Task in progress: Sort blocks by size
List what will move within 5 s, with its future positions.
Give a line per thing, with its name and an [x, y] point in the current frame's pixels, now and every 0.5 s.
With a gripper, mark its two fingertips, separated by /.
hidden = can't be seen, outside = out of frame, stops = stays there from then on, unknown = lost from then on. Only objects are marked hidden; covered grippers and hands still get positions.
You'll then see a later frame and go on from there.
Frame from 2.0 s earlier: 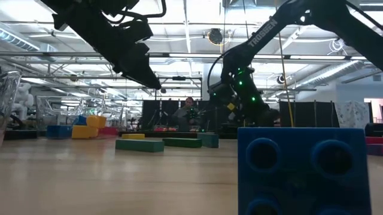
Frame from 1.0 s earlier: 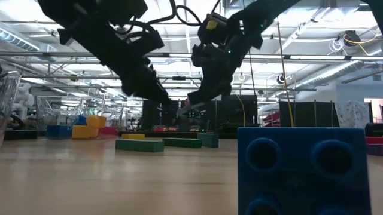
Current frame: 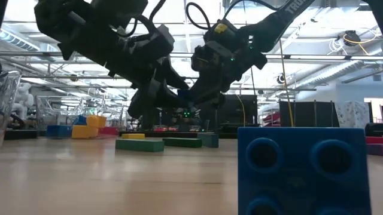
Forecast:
small blue toy brick: [184, 96] [183, 88] [181, 85] [175, 75] [152, 26] [3, 58] hidden hidden hidden hidden hidden
clear plastic bin: [4, 109] [4, 109] [4, 109] [4, 109] [4, 109] [4, 109] [4, 109] [4, 109] [7, 110] [11, 111] [14, 112]
robot's left gripper: [189, 89]/[188, 106] [187, 88]/[187, 102] [189, 84]/[189, 94] [183, 78]/[185, 88] [155, 25]/[160, 28] [11, 64]/[2, 56] outside outside outside [39, 71]/[40, 73] [85, 61]/[91, 64]
robot's right gripper: [184, 102]/[185, 105] [181, 92]/[181, 96] [180, 91]/[180, 96] [181, 80]/[181, 91] [186, 89]/[187, 98] [196, 102]/[196, 110] [198, 103]/[197, 111] [210, 111]/[210, 118] [249, 110]/[249, 109] [278, 114]/[282, 113] [290, 113]/[297, 112]

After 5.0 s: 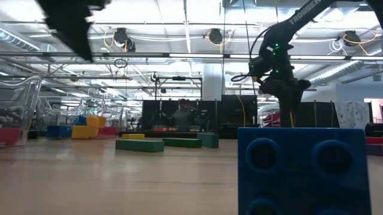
robot's left gripper: [85, 61]/[91, 64] [151, 57]/[159, 57] [167, 69]/[174, 68] [171, 70]/[178, 68] [170, 70]/[177, 70] [170, 70]/[176, 70] [169, 71]/[176, 71] [164, 79]/[169, 80] [184, 74]/[187, 70] [214, 89]/[219, 85] [216, 81]/[221, 77]
robot's right gripper: [290, 113]/[297, 112] [280, 113]/[290, 113] [279, 102]/[284, 101] [277, 119]/[275, 116] [282, 128]/[280, 126] [274, 112]/[278, 110] [279, 101]/[285, 100] [278, 114]/[278, 114] [289, 85]/[289, 85] [371, 105]/[371, 105] [381, 125]/[381, 125]

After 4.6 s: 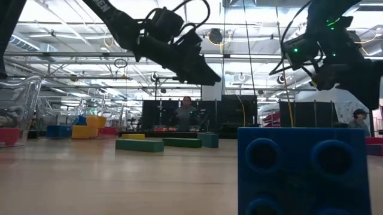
robot's left gripper: [216, 85]/[221, 81] [215, 81]/[221, 78] [200, 83]/[207, 82] [192, 74]/[198, 72] stops
robot's right gripper: [380, 110]/[380, 110] [381, 131]/[381, 131] [336, 146]/[336, 146] [355, 106]/[356, 106] [372, 132]/[382, 130] [378, 142]/outside outside outside outside outside [302, 109]/[302, 109]

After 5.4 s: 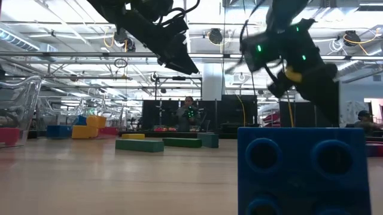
red toy brick: hidden hidden hidden hidden [211, 78] [202, 56] [201, 49] [188, 113] [216, 142] [226, 145] [226, 145]
robot's left gripper: [192, 74]/[198, 73] [192, 74]/[198, 73] [190, 75]/[196, 75] [192, 69]/[196, 73] [198, 57]/[197, 64] [203, 48]/[202, 56] [203, 46]/[204, 51] [198, 40]/[200, 45] [168, 53]/[170, 54] [167, 95]/[170, 97] [169, 98]/[170, 99]
robot's right gripper: [341, 125]/[338, 123] [359, 142]/[352, 142] [344, 151]/[342, 151] [227, 100]/[229, 106] [204, 76]/[205, 83] [193, 40]/[191, 49] [191, 37]/[190, 46] [189, 29]/[189, 51] [210, 70]/[213, 85] [234, 93]/[228, 101] [227, 123]/[224, 126]

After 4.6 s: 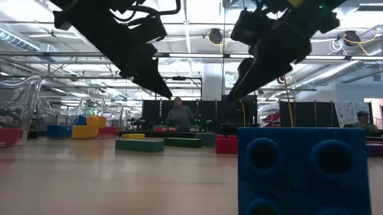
red toy brick: [226, 145] [226, 145] [227, 145] [227, 138] [217, 107] [209, 81] [202, 63] [199, 56] [196, 49] [163, 42] [86, 35]
robot's left gripper: [168, 96]/[171, 97] [168, 98]/[171, 98] [168, 100]/[170, 99] [180, 86]/[181, 84] [198, 91]/[193, 102] [205, 64]/[194, 81] [207, 53]/[200, 69] [210, 46]/[205, 56] [211, 45]/[211, 47] [196, 49]/[198, 48] [144, 48]/[144, 42]
robot's right gripper: [233, 97]/[227, 102] [223, 125]/[220, 128] [218, 153]/[218, 146] [225, 152]/[223, 149] [208, 102]/[206, 106] [195, 74]/[192, 83] [191, 51]/[187, 64] [184, 35]/[180, 50] [186, 38]/[182, 69] [218, 63]/[223, 73] [241, 67]/[236, 78]

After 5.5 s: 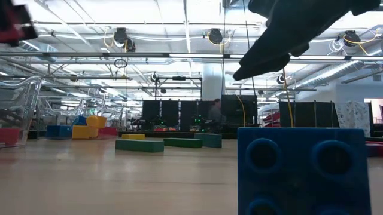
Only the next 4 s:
blue four-stud toy brick: [303, 183] [303, 183] [303, 183] [303, 183] [301, 182] [282, 177] [225, 133] [164, 69] [147, 57]
robot's left gripper: [21, 44]/[12, 32] outside outside outside [39, 32]/[16, 2] [69, 11]/outside [85, 65]/[56, 47] [137, 62]/[121, 49] [149, 73]/[137, 60]
robot's right gripper: [239, 65]/[234, 77] [234, 66]/[223, 82] [282, 32]/[245, 70] [310, 105]/[236, 122] [364, 5]/[248, 102] [319, 189]/[256, 179] [226, 143]/[222, 142] [166, 79]/[169, 82] [147, 65]/[151, 68]

